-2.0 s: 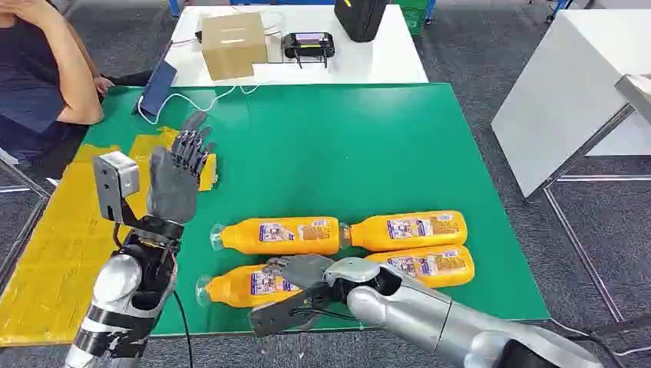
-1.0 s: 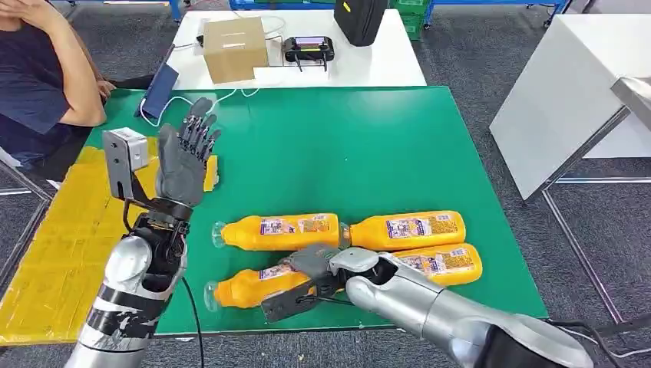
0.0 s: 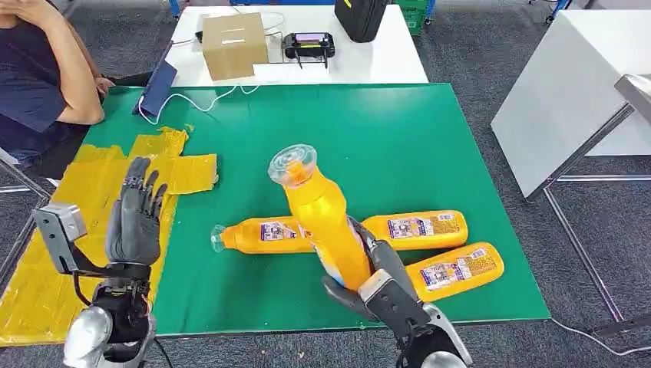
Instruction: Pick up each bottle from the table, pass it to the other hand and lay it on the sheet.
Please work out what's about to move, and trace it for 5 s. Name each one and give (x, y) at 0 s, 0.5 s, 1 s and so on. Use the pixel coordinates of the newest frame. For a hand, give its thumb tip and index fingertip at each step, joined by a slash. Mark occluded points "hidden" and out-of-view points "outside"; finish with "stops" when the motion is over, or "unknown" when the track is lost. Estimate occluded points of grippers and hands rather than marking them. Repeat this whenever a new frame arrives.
orange bottle: (325, 222) (324, 191) (279, 169) (250, 178) (236, 198) (224, 209) (222, 212) (229, 220) (195, 208) (151, 178) (155, 180)
left robot hand: (130, 191)/(140, 159) (190, 222)/(192, 169) (210, 217)/(212, 164) (207, 197)/(206, 163) (206, 191)/(200, 158) (205, 184)/(204, 161) (200, 179)/(212, 174) (201, 184)/(213, 179) (187, 186)/(182, 174) (186, 194)/(179, 151) (200, 208)/(208, 163)
right robot hand: (325, 281)/(348, 222) (332, 247)/(350, 190) (303, 216)/(311, 161) (279, 224)/(284, 166) (264, 238)/(267, 182) (257, 248)/(254, 191) (256, 252)/(251, 195) (274, 263)/(280, 196) (281, 259)/(295, 196) (285, 262)/(299, 202) (286, 267)/(299, 207)

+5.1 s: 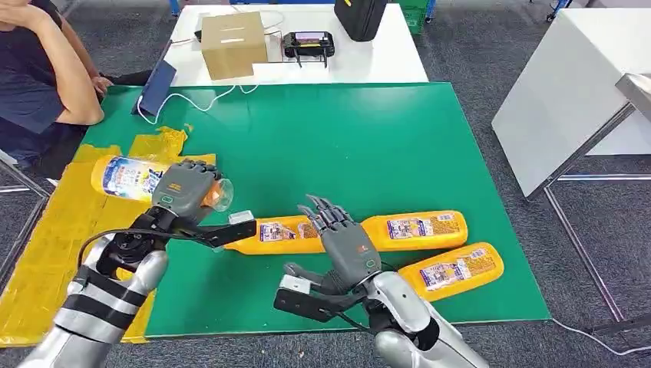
orange bottle: (159, 182) (162, 207) (173, 202) (184, 197) (173, 194) (112, 149) (60, 92) (141, 105) stops
orange bottle: (278, 235) (278, 235) (278, 235) (278, 235) (278, 235) (278, 235) (275, 237) (265, 246) (263, 248) (279, 222) (297, 175)
orange bottle: (405, 231) (405, 231) (406, 231) (407, 232) (407, 232) (407, 232) (406, 232) (404, 232) (401, 231) (406, 232) (419, 231)
left robot hand: (203, 211)/(215, 168) (203, 226)/(213, 194) (217, 219)/(227, 187) (230, 211)/(242, 179) (225, 198)/(239, 163) (218, 189)/(238, 151) (212, 185)/(241, 142) (212, 174)/(245, 129) (211, 165)/(245, 122) (189, 159)/(226, 115) (155, 154)/(182, 113)
right robot hand: (286, 267)/(299, 207) (291, 266)/(304, 207) (297, 265)/(311, 207) (303, 264)/(317, 207) (298, 260)/(314, 209) (293, 260)/(308, 213) (289, 264)/(300, 219) (286, 271)/(287, 228) (286, 274)/(286, 231) (296, 254)/(306, 217) (311, 235)/(328, 191)
human hand on the left: (2, 19)/(0, 6) (2, 20)/(0, 7) (2, 20)/(1, 5) (2, 19)/(2, 3) (135, 139)/(132, 148) (93, 146)/(108, 168) (45, 106)/(92, 129) (123, 111)/(141, 127) (58, 55)/(35, 58) (3, 10)/(0, 1) (3, 18)/(0, 5)

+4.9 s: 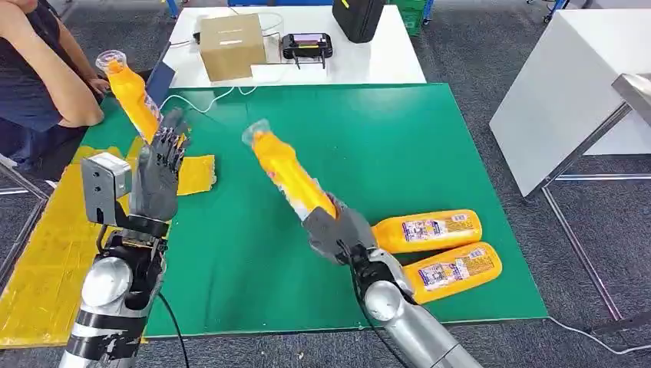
orange bottle: (295, 181) (306, 153) (287, 160) (248, 189) (229, 200) (223, 200) (215, 197) (207, 193) (196, 210) (170, 234) (151, 244)
left robot hand: (145, 150)/(178, 110) (193, 168)/(197, 128) (220, 185)/(217, 142) (234, 202)/(239, 152) (239, 209)/(247, 162) (237, 210)/(245, 171) (239, 211)/(237, 170) (242, 212)/(226, 165) (209, 237)/(212, 184) (188, 258)/(196, 214) (174, 262)/(181, 223)
right robot hand: (310, 239)/(325, 195) (315, 221)/(338, 172) (306, 224)/(325, 171) (289, 241)/(295, 185) (279, 248)/(278, 190) (274, 249)/(271, 189) (278, 262)/(281, 197) (284, 279)/(296, 206) (327, 293)/(346, 209) (384, 291)/(404, 205) (411, 286)/(426, 209)

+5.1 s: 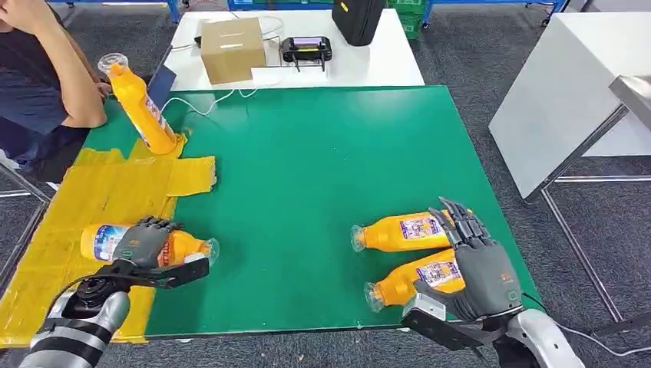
orange bottle: (148, 246) (141, 248) (156, 259) (155, 259) (152, 259) hidden (27, 146) (104, 118) (107, 117) (103, 114) (102, 113)
orange bottle: (435, 275) (435, 275) (435, 275) (435, 275) (434, 275) (429, 274) (421, 277) (415, 283) (407, 278) (384, 252) (373, 205)
left robot hand: (171, 262)/(178, 225) (165, 259)/(171, 217) (189, 257)/(197, 220) (181, 259)/(212, 212) (181, 252)/(216, 205) (186, 241)/(223, 191) (197, 227)/(236, 181) (201, 223)/(242, 177) (199, 226)/(239, 179) (192, 238)/(223, 185) (204, 228)/(216, 166)
right robot hand: (416, 285)/(430, 209) (441, 302)/(449, 234) (467, 308)/(472, 253) (462, 294)/(475, 246) (450, 289)/(464, 241) (442, 292)/(451, 246) (433, 295)/(439, 249) (428, 302)/(431, 256) (423, 301)/(428, 258) (394, 298)/(412, 256) (364, 256)/(401, 217)
human hand on the left: (3, 20)/(0, 7) (3, 20)/(0, 7) (2, 28)/(0, 14) (103, 175)/(101, 196) (138, 236)/(126, 268) outside (22, 133)/(33, 172) (94, 124)/(105, 138) (57, 66)/(29, 64) (7, 22)/(0, 11) (12, 31)/(0, 22)

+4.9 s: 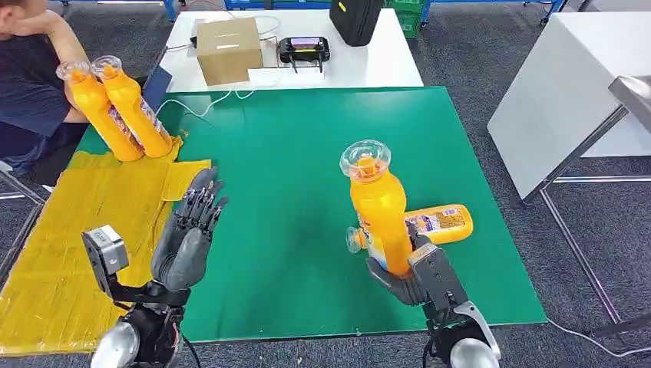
orange bottle: (380, 211) (341, 181) (306, 171) (271, 161) (234, 179) (212, 182) (212, 182) (217, 186) (220, 195) (210, 208) (190, 223)
left robot hand: (195, 232)/(214, 169) (238, 211)/(227, 153) (251, 210)/(239, 156) (263, 209)/(251, 158) (260, 199)/(233, 138) (250, 185)/(224, 140) (250, 184)/(238, 151) (259, 188)/(244, 159) (238, 213)/(241, 167) (220, 230)/(231, 179) (206, 241)/(215, 195)
right robot hand: (369, 263)/(409, 226) (344, 228)/(368, 180) (322, 216)/(339, 165) (300, 204)/(310, 149) (275, 217)/(278, 157) (258, 219)/(255, 159) (257, 219)/(256, 161) (258, 224)/(259, 168) (301, 280)/(311, 217) (335, 292)/(349, 227) (363, 276)/(378, 211)
human hand on the left: (12, 31)/(0, 22) (12, 31)/(0, 22) (8, 23)/(0, 14) (3, 15)/(0, 5) stops

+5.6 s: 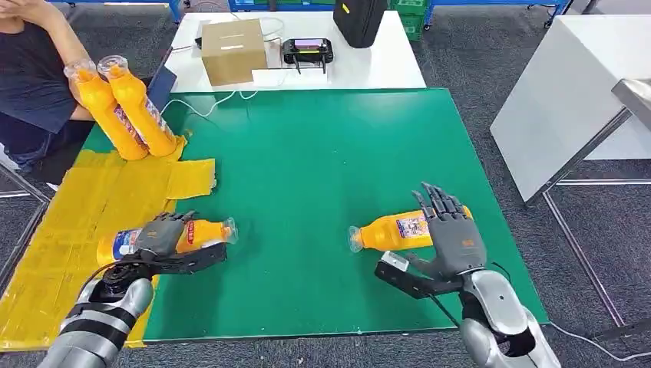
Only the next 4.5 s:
orange bottle: (167, 241) (170, 247) (172, 253) (173, 255) (156, 253) (4, 244) (39, 105) (79, 114) stops
orange bottle: (413, 229) (414, 229) (415, 229) (415, 229) (412, 227) (400, 232) (397, 256) (400, 264) (398, 267) (396, 267)
left robot hand: (189, 254)/(196, 213) (196, 252)/(203, 215) (205, 250)/(213, 216) (219, 250)/(230, 215) (199, 232)/(236, 188) (213, 224)/(254, 175) (218, 224)/(264, 174) (221, 221)/(267, 171) stops
right robot hand: (398, 256)/(413, 192) (432, 256)/(443, 203) (456, 256)/(463, 211) (450, 257)/(451, 211) (446, 258)/(447, 208) (433, 247)/(430, 210) (428, 273)/(421, 230) (431, 278)/(423, 234) (430, 281)/(424, 239) (427, 282)/(424, 243)
human hand on the left: (4, 15)/(0, 5) (4, 17)/(0, 6) (23, 52)/(19, 47) (95, 178)/(93, 196) (130, 227)/(115, 255) outside (43, 126)/(78, 143) (81, 136)/(105, 158) (79, 135)/(99, 153) (77, 132)/(92, 144)

